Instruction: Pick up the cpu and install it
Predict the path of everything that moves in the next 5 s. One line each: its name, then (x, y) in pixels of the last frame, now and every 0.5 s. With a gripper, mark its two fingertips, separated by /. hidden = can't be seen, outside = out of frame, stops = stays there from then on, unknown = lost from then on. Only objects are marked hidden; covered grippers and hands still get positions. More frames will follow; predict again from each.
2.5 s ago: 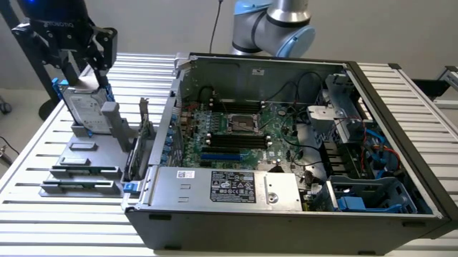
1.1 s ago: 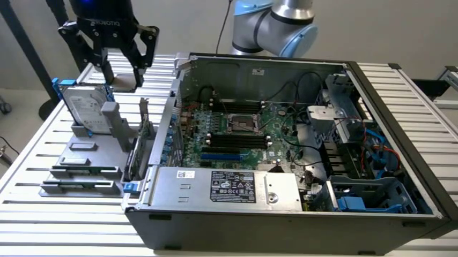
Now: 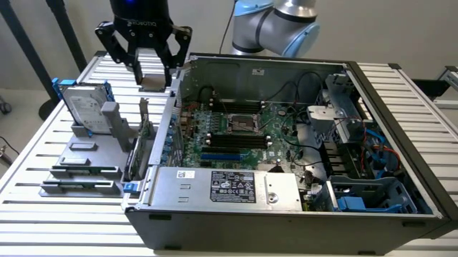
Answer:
square silver CPU: (153, 83) (166, 83) (179, 82) (192, 81) (203, 80) (212, 79) (221, 78) (226, 78) (230, 77) (235, 77) (241, 78)
gripper: (170, 85)/(145, 84) (183, 85)/(158, 83) (196, 84)/(171, 83) (208, 84)/(184, 83) (218, 82)/(194, 81) (226, 80)/(203, 79) (234, 81)/(211, 80) (239, 81)/(217, 80) (242, 80)/(221, 79) (245, 80)/(225, 79) (251, 81)/(231, 80)

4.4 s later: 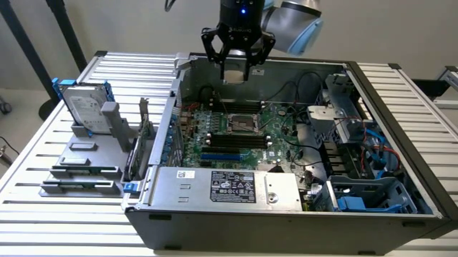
square silver CPU: (233, 77) (239, 78) (244, 80) (245, 83) (245, 85) stops
gripper: (244, 80)/(224, 79) (250, 81)/(230, 80) (254, 83)/(235, 82) (255, 86)/(236, 85) (255, 88)/(236, 87) (255, 88)/(236, 87) (254, 88)/(236, 87) (254, 88)/(236, 87) (254, 88)/(236, 87) stops

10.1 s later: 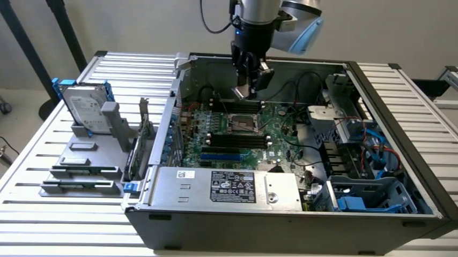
square silver CPU: (243, 92) (244, 93) (244, 93) (244, 94) (245, 94) (245, 97) (244, 100) (244, 104) (244, 107) (244, 109) (243, 111)
gripper: (251, 99)/(242, 88) (251, 100)/(243, 88) (250, 100)/(244, 89) (249, 101)/(245, 89) (249, 102)/(246, 90) (248, 104)/(246, 92) (247, 109)/(246, 97) (246, 113)/(246, 101) (246, 115)/(244, 103) (245, 117)/(244, 105) (245, 119)/(244, 107)

